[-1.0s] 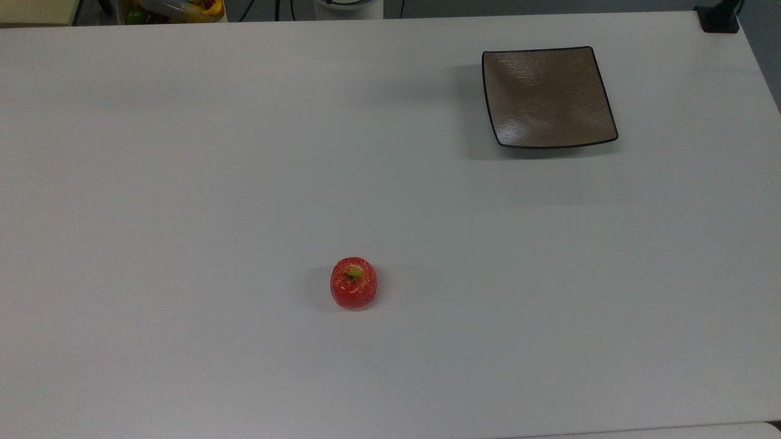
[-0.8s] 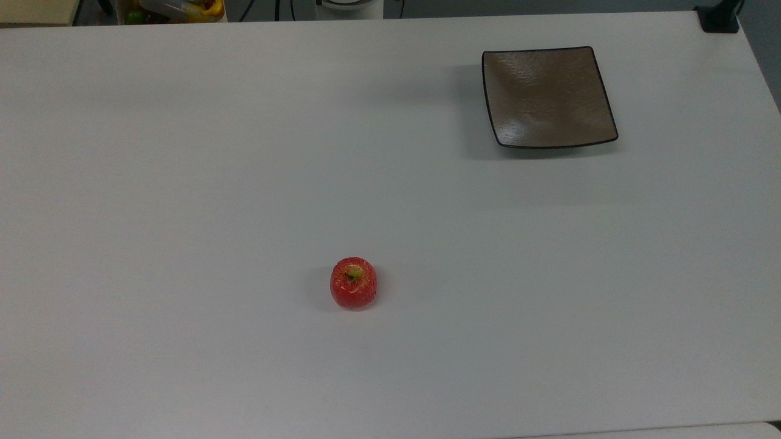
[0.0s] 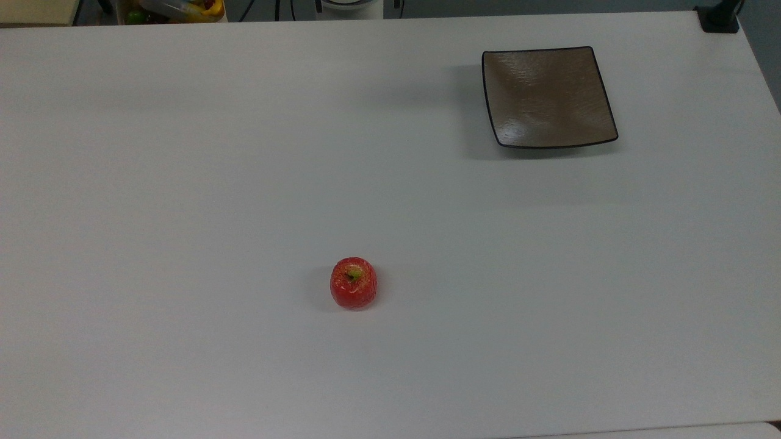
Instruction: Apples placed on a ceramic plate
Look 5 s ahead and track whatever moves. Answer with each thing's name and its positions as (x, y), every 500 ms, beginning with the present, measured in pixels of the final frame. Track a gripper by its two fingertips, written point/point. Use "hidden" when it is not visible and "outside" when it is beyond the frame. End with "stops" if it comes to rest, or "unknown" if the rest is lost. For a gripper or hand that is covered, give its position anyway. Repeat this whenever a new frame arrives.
red apple: (354, 283) (354, 283) (354, 283) (354, 283) (354, 283) (354, 283) (351, 284) (349, 286) (339, 258) (353, 159) (396, 81)
gripper: (323, 8)/(394, 4) (332, 56)/(402, 51) (324, 139)/(396, 134) (323, 226)/(390, 223) (323, 267)/(384, 263) (325, 281)/(383, 277) (327, 285)/(378, 281) (329, 288)/(371, 284) (317, 269)/(364, 267) (324, 159)/(376, 161) (371, 78)/(422, 76)

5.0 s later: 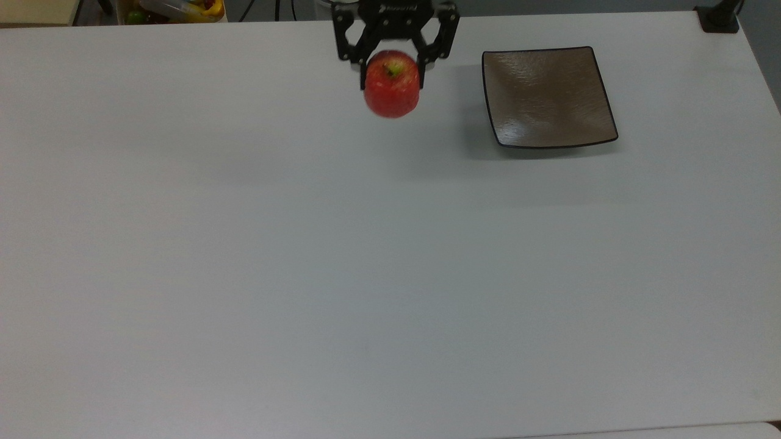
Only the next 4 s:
red apple: (392, 84) (457, 40) (500, 42) (533, 60) (549, 89) stops
gripper: (367, 83)/(418, 82) (435, 41)/(480, 35) (489, 33)/(527, 22) (521, 62)/(556, 51) (539, 94)/(572, 81) (534, 96)/(579, 78) (527, 84)/(576, 68) (449, 22)/(514, 19) (344, 13)/(413, 20)

